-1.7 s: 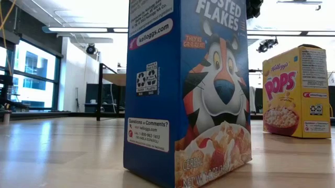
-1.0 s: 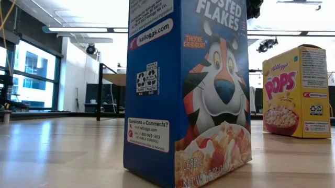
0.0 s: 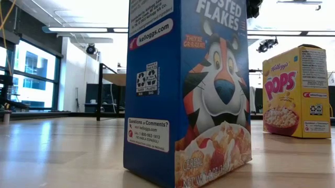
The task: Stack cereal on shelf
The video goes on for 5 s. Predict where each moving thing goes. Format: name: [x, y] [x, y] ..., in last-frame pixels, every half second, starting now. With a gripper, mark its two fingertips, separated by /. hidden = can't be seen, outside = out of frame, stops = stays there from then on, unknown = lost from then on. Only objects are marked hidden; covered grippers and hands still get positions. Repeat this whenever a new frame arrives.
yellow Pops cereal box: hidden hidden hidden hidden [34, 46] [77, 43] [106, 29] [122, 30] [131, 33] [131, 39] [132, 47]
robot's left gripper: outside outside outside outside [39, 33]/[34, 25] [75, 33]/[73, 28] [100, 22]/[100, 20] [121, 21]/[120, 21] [124, 24]/[123, 22] [126, 32]/[125, 30] [126, 41]/[125, 40]
robot's right gripper: [221, 21]/[225, 26] [221, 21]/[225, 26] [220, 20]/[224, 25] [220, 20]/[223, 25] [220, 20]/[223, 25] [218, 23]/[222, 28] [215, 24]/[218, 28] stops

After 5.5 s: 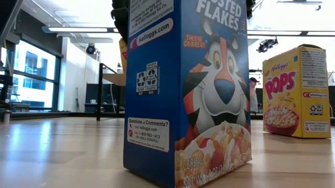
robot's left gripper: [129, 47]/[128, 46] [132, 48]/[131, 47] [131, 48]/[130, 47] [131, 48]/[129, 47] [130, 49]/[128, 47] [130, 48]/[128, 47] [127, 39]/[126, 38] [118, 22]/[118, 19] [104, 31]/[104, 28] [106, 54]/[106, 53] [114, 56]/[115, 56]

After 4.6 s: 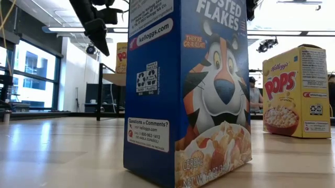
yellow Pops cereal box: [128, 58] [129, 58] [132, 58] stops
robot's left gripper: [108, 55]/[108, 55] [116, 57]/[117, 58] [120, 59]/[121, 60] [120, 59]/[121, 60] [121, 59]/[122, 59] [122, 59]/[123, 59] [119, 55]/[119, 54] [121, 44]/[121, 41] [123, 39]/[121, 35] [122, 36]/[121, 30] [120, 29]/[117, 20]
robot's right gripper: [216, 25]/[221, 30] [217, 25]/[221, 30] [217, 25]/[221, 30] [217, 25]/[221, 30] [217, 25]/[221, 30] [216, 25]/[221, 30] [217, 25]/[221, 30] [217, 22]/[220, 29] [217, 16]/[219, 26] [219, 6]/[219, 23] outside/[224, 15]

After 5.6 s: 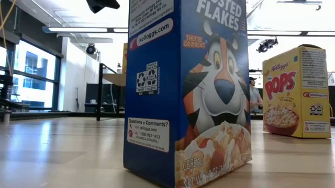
blue Frosted Flakes box: [187, 77] [187, 77] [187, 77] [187, 77] [187, 77] [187, 77] [182, 64] [173, 43] [164, 21] [159, 10] [162, 6]
robot's left gripper: [119, 9]/outside [118, 7]/outside [118, 7]/outside [118, 7]/outside [118, 7]/outside [118, 7]/outside [118, 7]/outside [118, 7]/outside [120, 10]/outside [122, 13]/outside [126, 17]/[129, 10]
robot's right gripper: outside outside outside outside outside/[184, 11] outside/[187, 24] outside/[186, 28] outside/[190, 21] outside outside outside/[172, 2]

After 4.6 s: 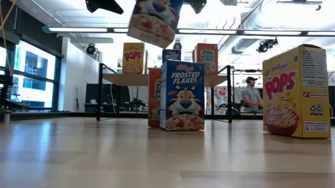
blue Frosted Flakes box: [158, 8] [163, 5] [168, 2] [173, 5] [171, 23] [171, 39] [172, 48] [170, 55] [170, 59] stops
robot's left gripper: [123, 13]/[123, 1] [126, 18]/[129, 12] [127, 19]/[129, 14] [127, 19]/[129, 14] [125, 21]/[130, 19] [127, 30]/[131, 27] stops
robot's right gripper: outside outside/[172, 3] outside outside [172, 16]/[174, 20] [174, 25]/[175, 29] [173, 35]/[174, 38] [170, 41]/[171, 44] [171, 49]/[173, 52] stops

